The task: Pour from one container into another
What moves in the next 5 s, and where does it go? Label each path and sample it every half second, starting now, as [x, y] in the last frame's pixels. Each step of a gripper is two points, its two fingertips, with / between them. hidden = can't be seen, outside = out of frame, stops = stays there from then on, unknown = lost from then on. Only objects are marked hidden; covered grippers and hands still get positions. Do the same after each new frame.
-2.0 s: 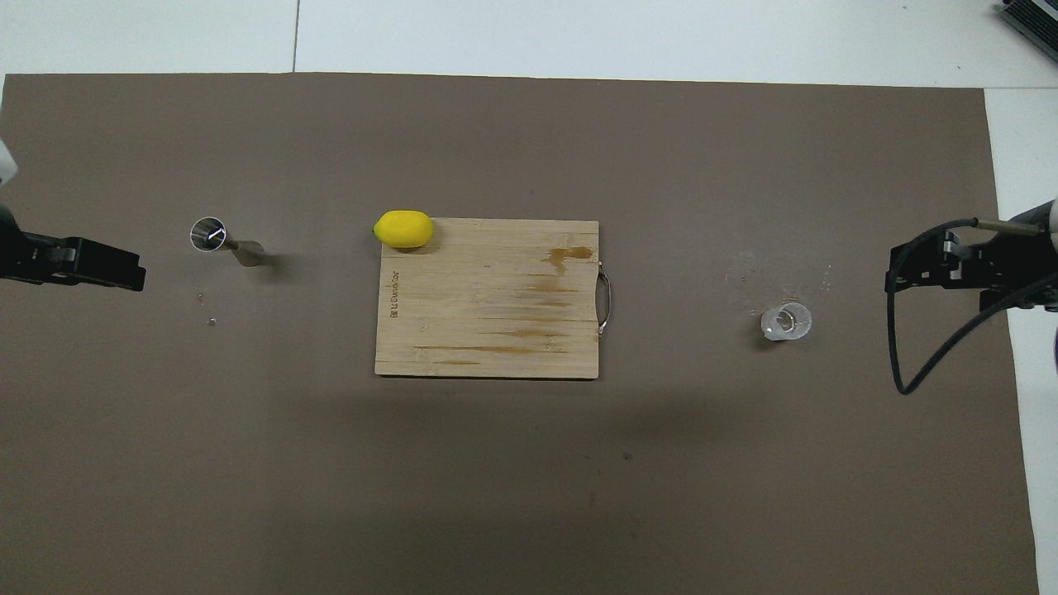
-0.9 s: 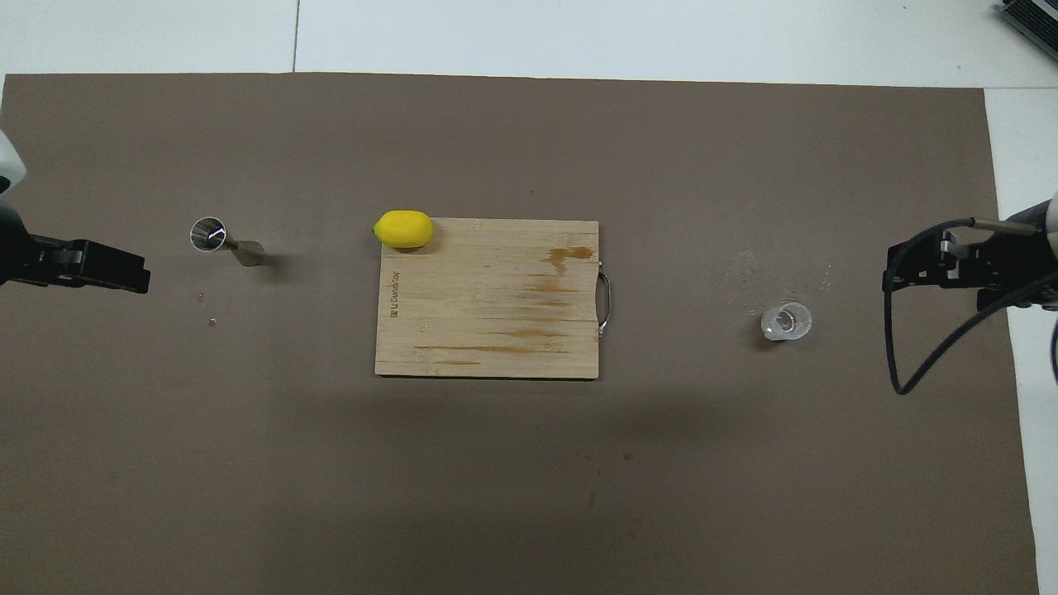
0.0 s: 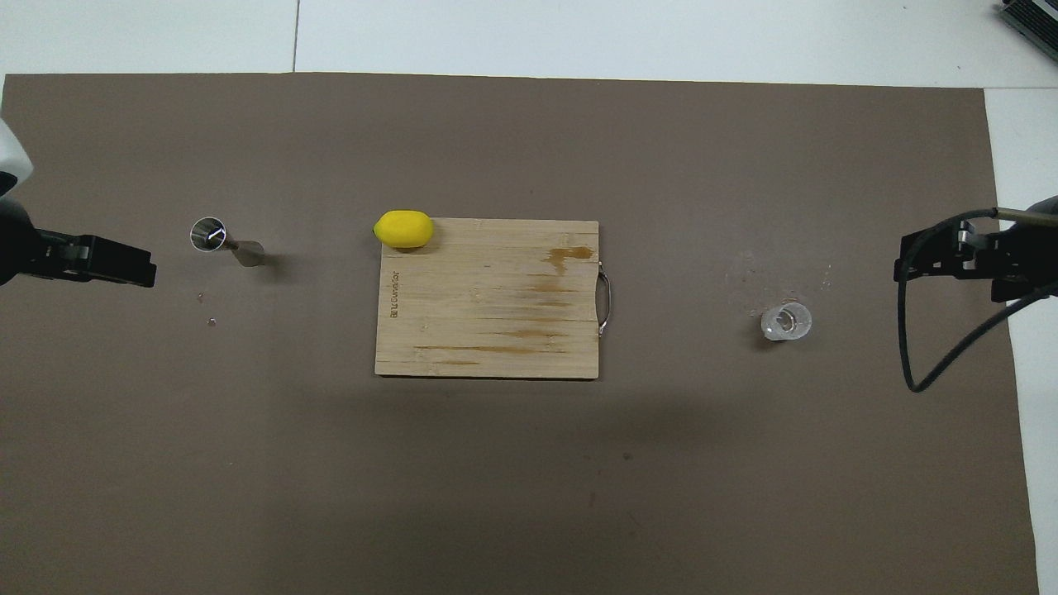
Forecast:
robot's left gripper: [153, 266]/[61, 260] [227, 270]/[159, 283] [216, 287]/[165, 338] [206, 249]/[176, 314] [169, 227]/[152, 298] [165, 214]/[154, 287] [166, 208]/[161, 277] [190, 185]/[194, 248] [199, 189]/[202, 250] [207, 198]/[209, 256] [212, 206]/[213, 258]
robot's right gripper: [996, 288]/[903, 270] [994, 287]/[901, 271] [989, 289]/[897, 274] [986, 292]/[894, 277] [983, 295]/[891, 280] stops

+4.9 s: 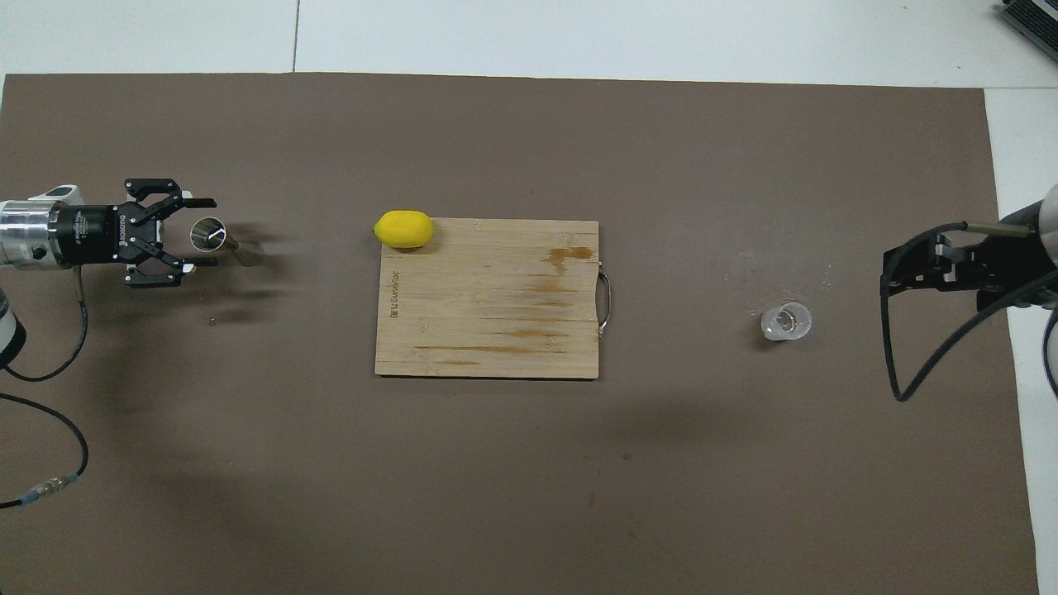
metal jigger: [227, 241] [227, 241] [227, 244] [228, 246] [236, 251] [298, 247] [412, 230] [483, 227] [533, 230] [546, 251] [554, 268]
robot's left gripper: [210, 204]/[212, 258] [215, 214]/[215, 259] [217, 222]/[217, 256] [218, 222]/[217, 256] [232, 228]/[228, 264] [302, 222]/[295, 261] [410, 206]/[408, 245] [495, 194]/[502, 230] [539, 210]/[550, 243] [548, 232]/[558, 265] [553, 242]/[562, 275]
robot's right gripper: [978, 301]/[887, 286] [977, 302]/[886, 287] [978, 302]/[886, 287] [978, 302]/[887, 287] [978, 302]/[887, 287] [978, 302]/[887, 287] [978, 302]/[887, 287] [981, 305]/[889, 290] [977, 313]/[888, 283] [965, 329]/[889, 272] [942, 338]/[896, 266]

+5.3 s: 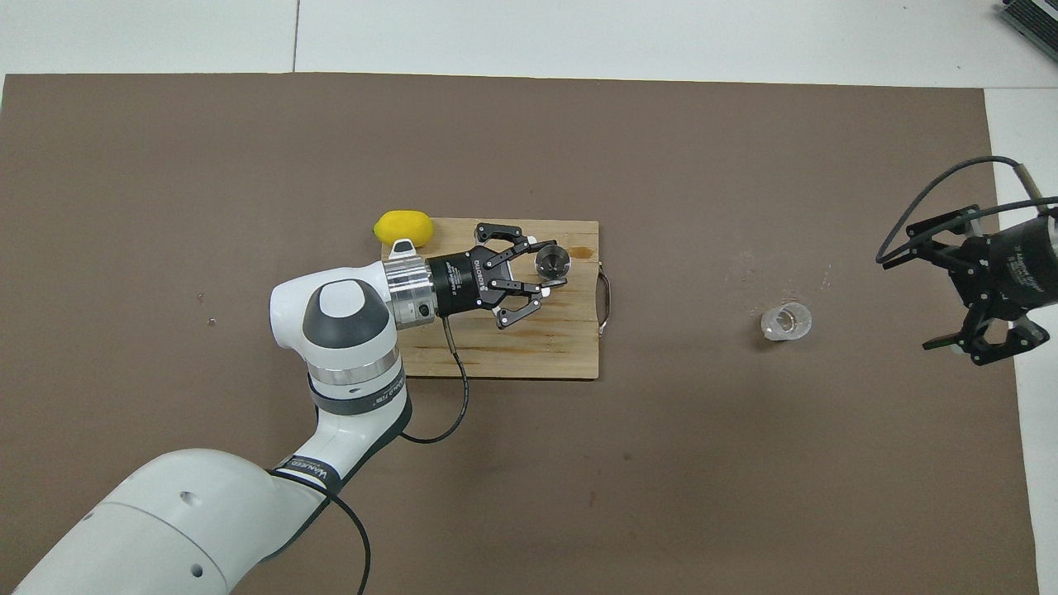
small clear glass: [785, 322] [785, 322] [785, 322] [785, 322] [785, 322] [785, 322] [785, 322] [785, 322] [779, 315] [756, 285] [716, 248]
robot's left gripper: [554, 243]/[564, 276] [558, 239]/[573, 294] [560, 230]/[578, 292] [534, 202]/[552, 272] [445, 198]/[451, 275] [367, 223]/[351, 301] [319, 227]/[279, 300] [298, 257]/[226, 303] [185, 262]/[96, 280] [172, 281]/[79, 290] [177, 280]/[82, 288]
robot's right gripper: [914, 343]/[880, 273] [880, 333]/[864, 268] [838, 329]/[831, 269] [826, 347]/[816, 291] [808, 348]/[799, 292] [787, 353]/[778, 297] [782, 356]/[775, 300] [778, 354]/[771, 301] [772, 338]/[768, 309] [744, 309]/[742, 277] [719, 271]/[717, 237]

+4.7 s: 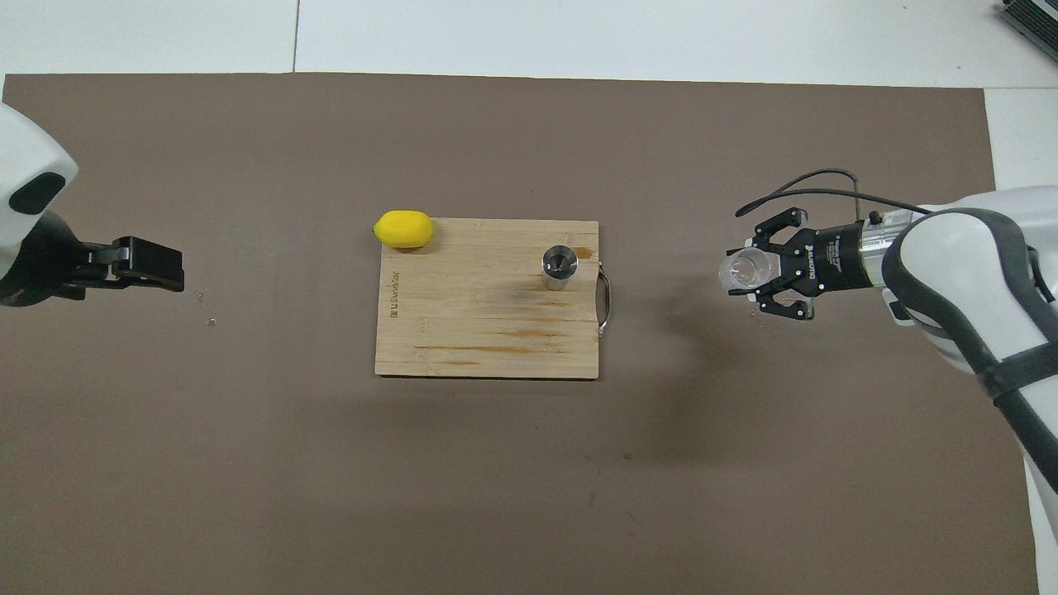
small clear glass: [744, 271] [703, 236] [678, 211] [624, 226] [607, 233] [595, 243] [585, 252] [580, 258] [582, 256] [577, 256] hidden
robot's left gripper: [173, 279]/[80, 288] [176, 280]/[82, 289] [166, 280]/[72, 290] [150, 275]/[56, 287] [149, 279]/[55, 289] [149, 287]/[53, 294] [135, 288]/[39, 293] stops
robot's right gripper: [733, 294]/[731, 261] [699, 262]/[698, 228] [662, 233]/[662, 198] [621, 253]/[618, 219] [619, 252]/[614, 218] [609, 261]/[601, 227] [605, 266]/[594, 233] [605, 264]/[592, 232] [610, 255]/[595, 224] [603, 255]/[587, 224] [601, 255]/[583, 226]

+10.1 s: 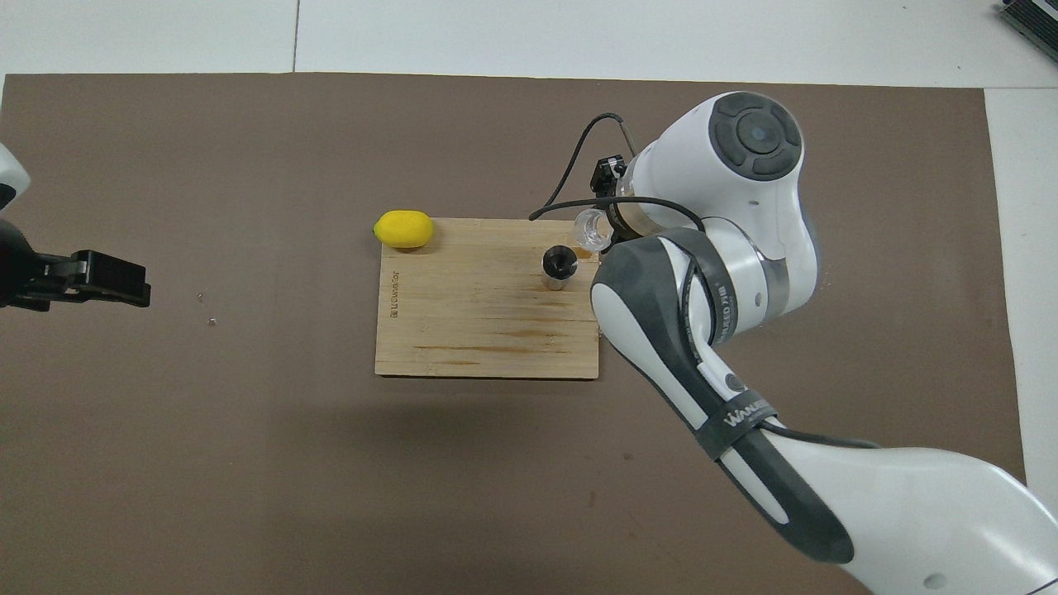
small clear glass: [595, 230] [691, 240] [751, 276] [776, 307] stops
robot's right gripper: [615, 244]/[605, 210] [678, 256]/[673, 223] [755, 307]/[750, 275] [767, 326]/[761, 296] [761, 329]/[755, 299] [777, 339]/[765, 283] [823, 340]/[798, 284] [818, 344]/[767, 304] [878, 309]/[809, 282] [979, 256]/[897, 229] [1011, 266]/[918, 243]

